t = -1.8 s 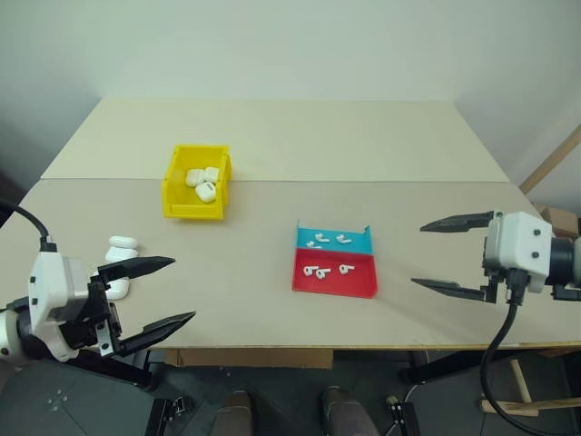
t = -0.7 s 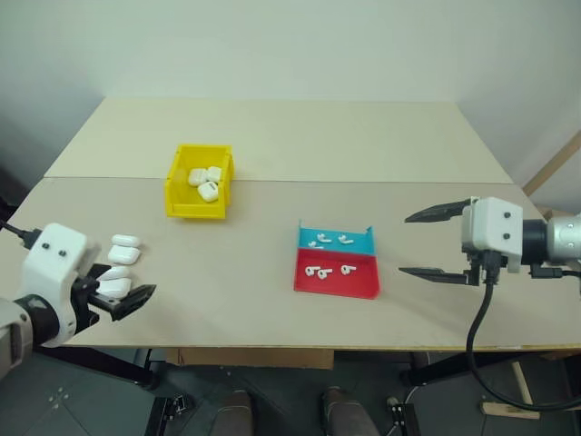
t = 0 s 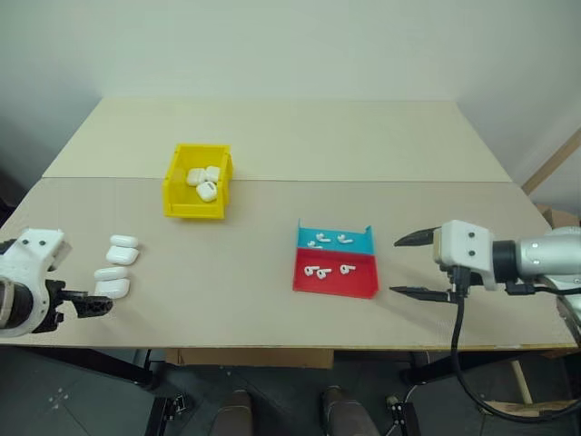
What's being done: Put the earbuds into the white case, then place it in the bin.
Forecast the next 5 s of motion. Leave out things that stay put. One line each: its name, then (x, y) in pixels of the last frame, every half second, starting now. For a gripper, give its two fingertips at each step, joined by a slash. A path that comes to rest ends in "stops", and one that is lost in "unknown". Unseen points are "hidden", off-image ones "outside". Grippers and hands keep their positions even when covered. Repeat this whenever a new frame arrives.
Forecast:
white earbud charging case: (112, 282) (112, 282) (112, 282) (114, 282) (127, 273) (181, 253) (245, 231) (253, 259) (249, 281) stops
left gripper: (60, 289)/(113, 302) (75, 287)/(123, 296) (87, 287)/(133, 294) (94, 287)/(134, 292) (107, 278)/(144, 284) (167, 255)/(200, 269) (238, 229)/(266, 252) (248, 248)/(274, 286) (246, 265)/(269, 309) stops
right gripper: (394, 244)/(389, 288) (395, 250)/(389, 293) (396, 251)/(389, 293) (400, 255)/(392, 296) (401, 255)/(393, 297) (387, 250)/(384, 289) (369, 243)/(372, 279) (355, 251)/(358, 276) (347, 257)/(350, 278) (344, 261)/(347, 278) (345, 264)/(346, 277)

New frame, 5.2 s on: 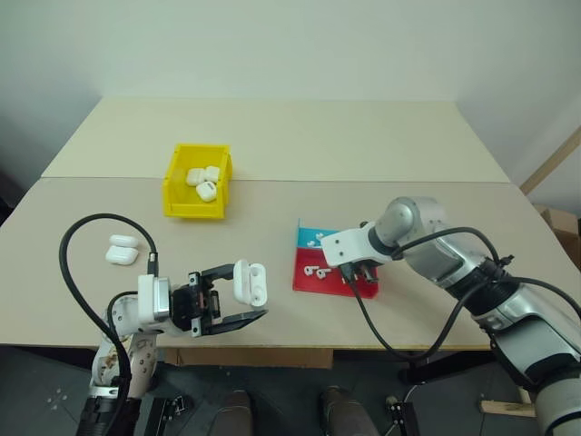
white earbud charging case: (250, 285) (253, 284) (255, 280) (264, 269) (275, 265) (282, 259) (282, 259) (283, 258) (284, 258) (284, 260) (278, 262)
white earbud: (347, 269) (347, 269) (347, 259) (346, 209) (358, 169) (322, 206) (304, 221) (295, 231) (290, 239) (291, 245) (286, 248)
left gripper: (247, 268)/(268, 312) (250, 267)/(270, 309) (252, 264)/(274, 306) (261, 253)/(285, 295) (272, 247)/(296, 293) (279, 241)/(301, 290) (279, 241)/(301, 290) (279, 241)/(302, 290) (280, 241)/(302, 290) (280, 242)/(302, 290) (275, 244)/(296, 291)
right gripper: (345, 265)/(346, 276) (346, 267)/(346, 274) (346, 256)/(346, 264) (345, 203)/(340, 213) (358, 158)/(349, 174) (320, 194)/(315, 213) (301, 209)/(297, 229) (292, 220)/(288, 240) (287, 225)/(284, 248) (294, 219)/(288, 253) (311, 210)/(304, 249)

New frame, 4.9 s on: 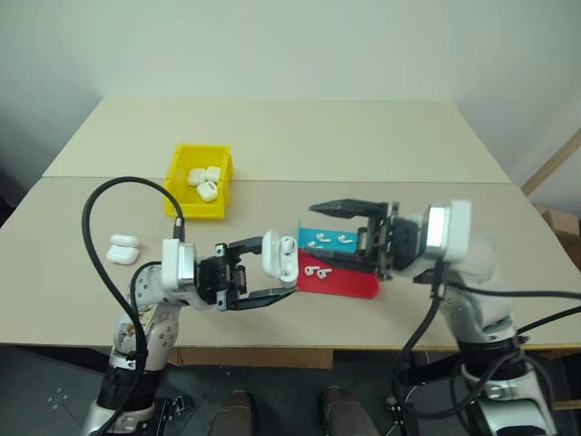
white earbud charging case: (280, 259) (273, 273) (266, 286) (263, 292) (264, 290) (264, 289) (264, 288) (264, 288) (267, 281) (271, 270) (276, 259)
white earbud: (288, 245) (280, 259) (272, 273) (269, 279) (269, 278) (270, 276) (269, 275) (269, 274) (272, 268) (277, 256) (281, 245)
white earbud: (344, 239) (344, 239) (344, 239) (344, 239) hidden hidden hidden hidden hidden hidden (344, 159)
left gripper: (276, 242)/(298, 289) (270, 255)/(290, 300) (263, 268)/(283, 311) (261, 274)/(281, 316) (261, 272)/(281, 314) (261, 271)/(281, 312) (261, 270)/(281, 312) (261, 270)/(281, 311) (264, 264)/(283, 305) (267, 253)/(288, 296) (271, 243)/(293, 286)
right gripper: (309, 208)/(300, 249) (320, 218)/(317, 247) (331, 228)/(333, 245) (337, 234)/(340, 246) (338, 235)/(340, 245) (340, 235)/(340, 244) (339, 236)/(340, 243) (337, 236)/(338, 243) (339, 217)/(338, 225) (342, 185)/(338, 195) (345, 154)/(338, 165)

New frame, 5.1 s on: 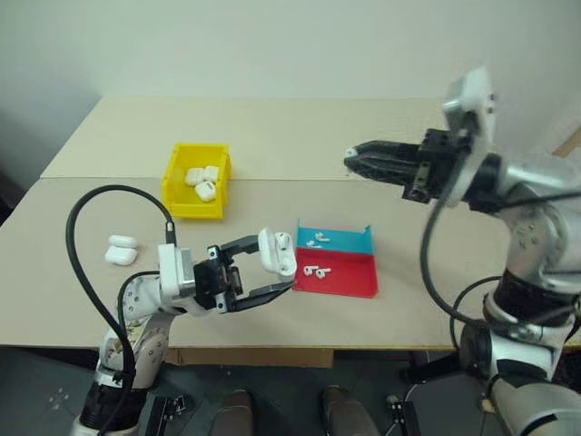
white earbud charging case: (277, 254) (289, 241) (297, 239) (299, 239) (299, 240) (300, 240) (300, 241) (301, 240) (302, 240) (303, 239) (307, 233)
white earbud: (282, 242) (294, 227) (304, 226) (306, 226) (307, 227) (307, 228) (308, 228) (308, 228) (309, 227) (310, 227) (311, 221)
white earbud: (350, 155) (351, 181) (327, 208) (310, 235) (308, 239) (309, 242) (308, 245) (308, 246) (310, 246) (311, 246) (316, 236)
left gripper: (271, 239)/(295, 282) (282, 226)/(309, 271) (290, 224)/(317, 269) (293, 224)/(318, 269) (294, 225)/(318, 269) (295, 226)/(318, 270) (295, 226)/(317, 270) (296, 226)/(317, 270) (297, 224)/(319, 269) (298, 223)/(320, 269) (302, 219)/(321, 258)
right gripper: (352, 148)/(344, 162) (352, 171)/(343, 188) (326, 199)/(320, 216) (310, 225)/(304, 243) (307, 229)/(302, 248) (308, 232)/(302, 251) (306, 235)/(301, 253) (307, 235)/(302, 254) (311, 233)/(305, 253) (327, 224)/(321, 245) (322, 177)/(320, 183)

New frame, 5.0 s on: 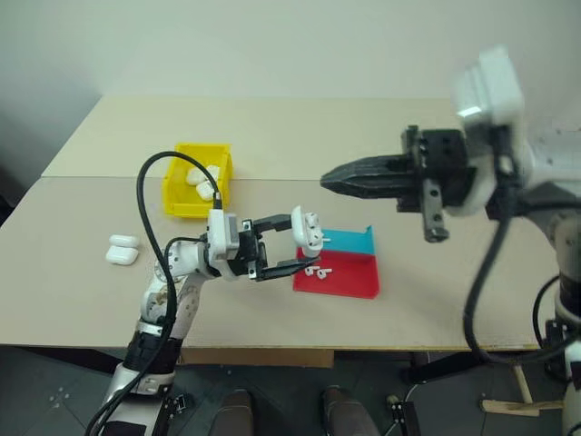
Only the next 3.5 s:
white earbud charging case: (307, 233) (310, 235) (313, 237) (316, 237) (298, 214) (224, 150) (192, 154) (196, 170)
left gripper: (302, 219)/(321, 258) (307, 221)/(320, 259) (308, 221)/(321, 259) (310, 219)/(323, 259) (290, 199)/(308, 234) (209, 147)/(241, 163) (178, 156)/(210, 162) (177, 172)/(220, 178)
right gripper: (322, 177)/(320, 183) (299, 196)/(297, 202) (282, 222)/(279, 228) (286, 214)/(283, 220) (302, 177)/(300, 182) (348, 191)/(346, 195) (368, 194)/(366, 199) (368, 208)/(366, 211)

